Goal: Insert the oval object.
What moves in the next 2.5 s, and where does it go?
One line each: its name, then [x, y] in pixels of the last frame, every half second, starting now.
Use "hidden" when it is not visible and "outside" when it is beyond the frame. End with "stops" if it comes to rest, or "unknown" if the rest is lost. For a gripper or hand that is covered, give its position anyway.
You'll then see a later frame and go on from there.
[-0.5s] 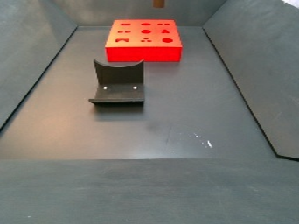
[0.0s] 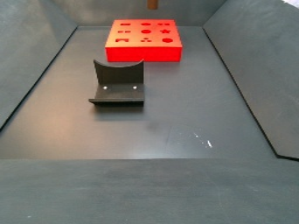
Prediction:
brown oval peg: [153, 4] [146, 6] [140, 7] [144, 10] [146, 12] [149, 12]

